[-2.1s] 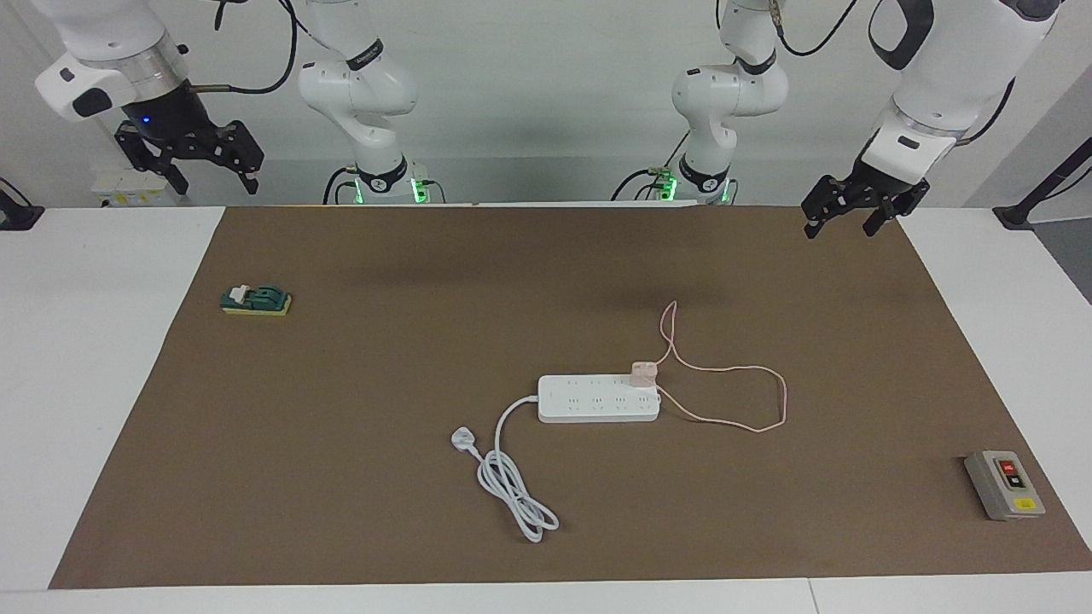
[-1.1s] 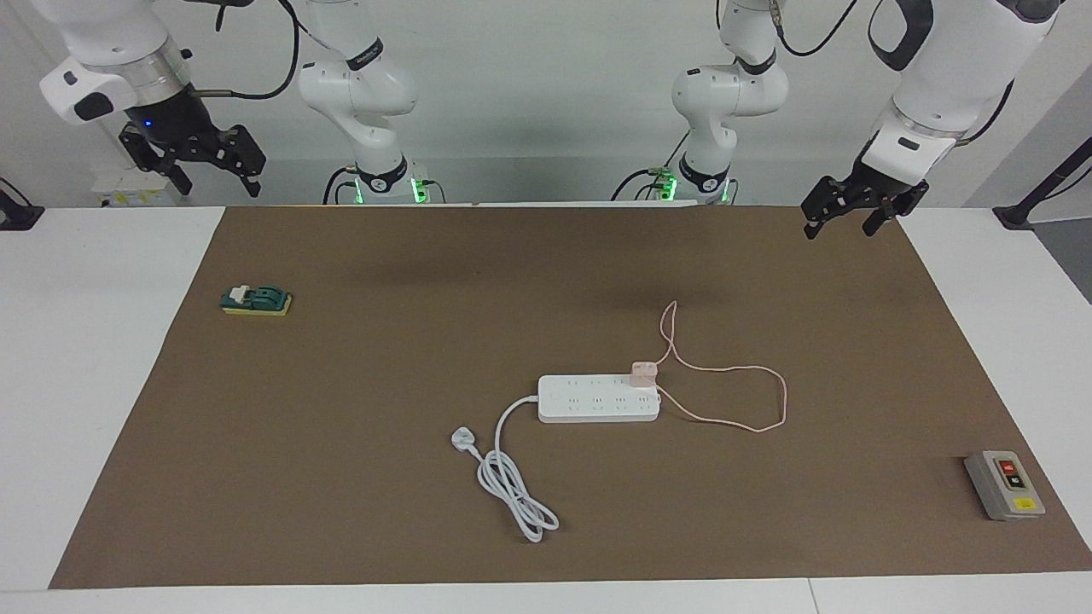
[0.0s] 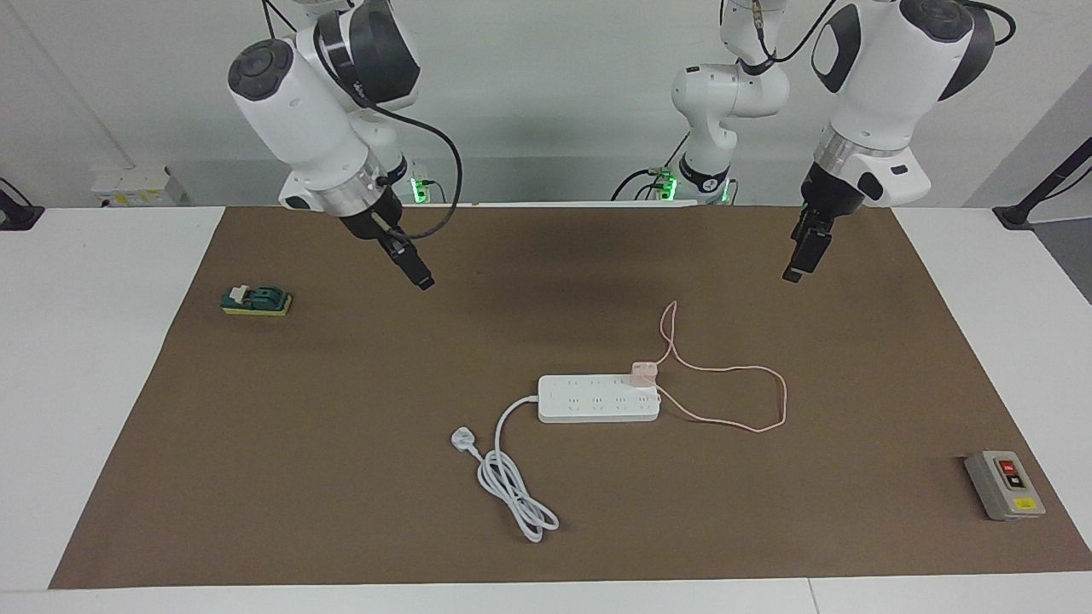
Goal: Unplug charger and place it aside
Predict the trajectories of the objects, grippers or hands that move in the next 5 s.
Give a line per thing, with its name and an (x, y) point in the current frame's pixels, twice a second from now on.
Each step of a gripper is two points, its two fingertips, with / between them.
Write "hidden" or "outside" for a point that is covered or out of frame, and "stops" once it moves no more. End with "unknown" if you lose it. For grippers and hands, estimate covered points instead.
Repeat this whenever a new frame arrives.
robot's left gripper: (792, 278)/(797, 241) (744, 343)/(731, 300) (724, 372)/(708, 329) (690, 385)/(676, 342) (678, 387)/(664, 344) (666, 385)/(653, 343) (658, 384)/(645, 343) (654, 381)/(643, 341) (648, 382)/(635, 342) stops
robot's right gripper: (404, 251)/(428, 285) (463, 294)/(471, 337) (504, 328)/(507, 372) (527, 338)/(531, 381) (528, 347)/(532, 390) (533, 356)/(537, 398) (541, 358)/(547, 399) (547, 365)/(553, 406) (547, 368)/(554, 409) (548, 373)/(556, 414) (546, 378)/(555, 418)

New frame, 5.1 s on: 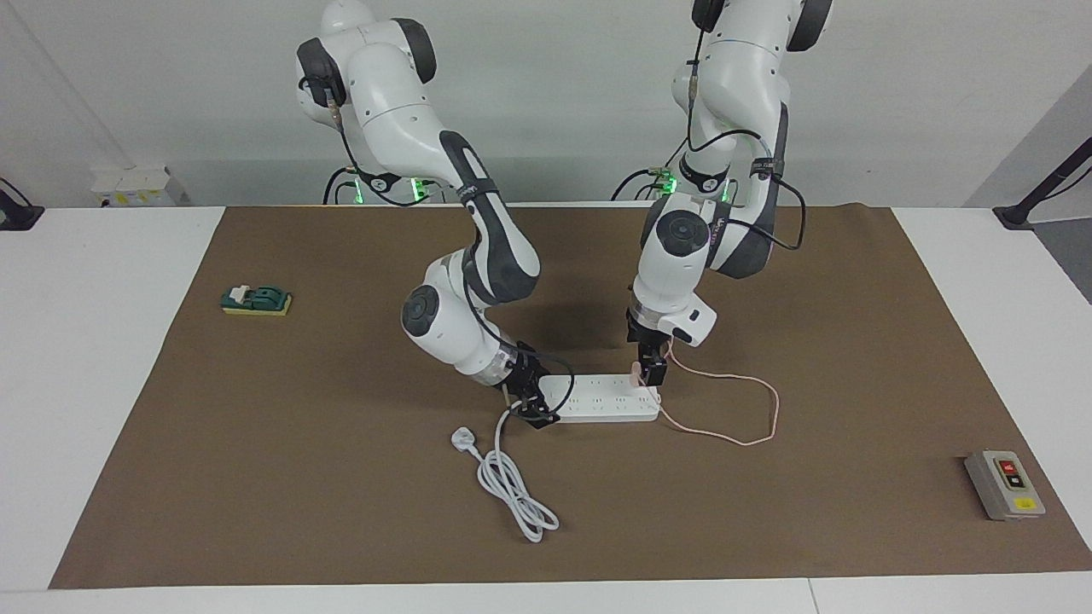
pink charger with cable: (643, 373) (643, 373) (643, 373) (643, 373) (643, 373) (643, 362) (649, 340) (677, 319) (750, 306) (808, 298) (798, 293)
robot's left gripper: (646, 384)/(633, 344) (645, 384)/(634, 345) (644, 384)/(635, 353) (643, 383)/(640, 370) (643, 383)/(640, 369) (644, 380)/(641, 366) (647, 345)/(646, 330) (669, 328)/(673, 314) (732, 306)/(744, 296) (815, 296)/(831, 294) (783, 290)/(798, 289)

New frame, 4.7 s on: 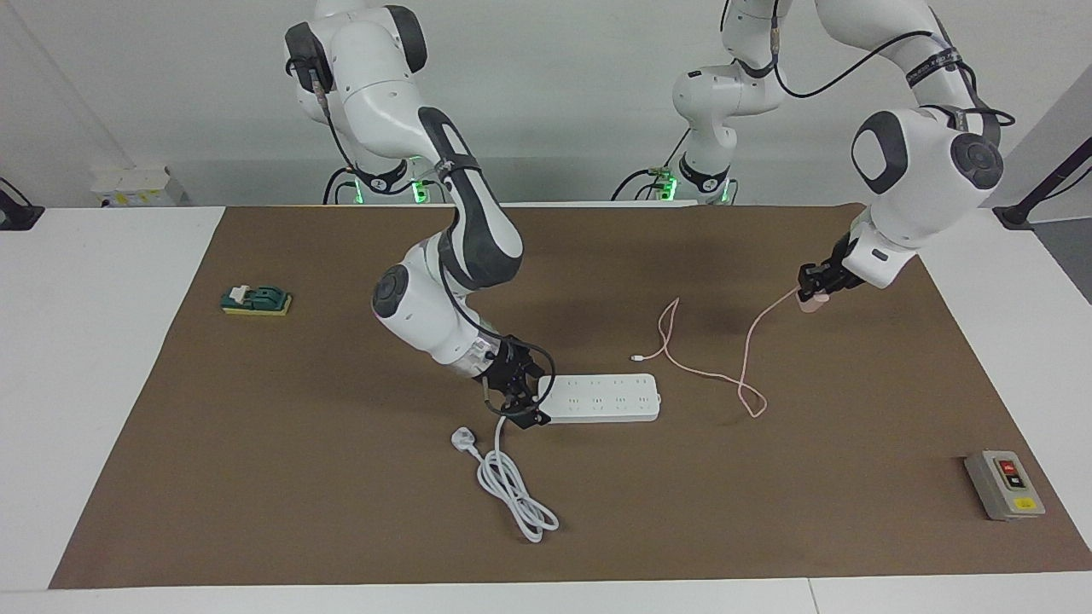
pink charger with cable: (814, 298) (787, 290) (773, 289) (779, 291) (786, 292) stops
robot's left gripper: (805, 297)/(820, 295) (774, 284)/(788, 285) (765, 286)/(778, 288) (768, 292)/(783, 294) (798, 282)/(836, 286) (849, 257)/(889, 256) (871, 246)/(910, 236) (876, 236)/(921, 227) (846, 229)/(896, 222) (820, 240)/(874, 237) (798, 243)/(852, 243)
robot's right gripper: (541, 377)/(546, 419) (531, 359)/(538, 402) (487, 340)/(498, 382) (422, 324)/(446, 357) (324, 307)/(370, 320) (257, 276)/(317, 274) (209, 212)/(275, 207) (197, 187)/(262, 184) stops

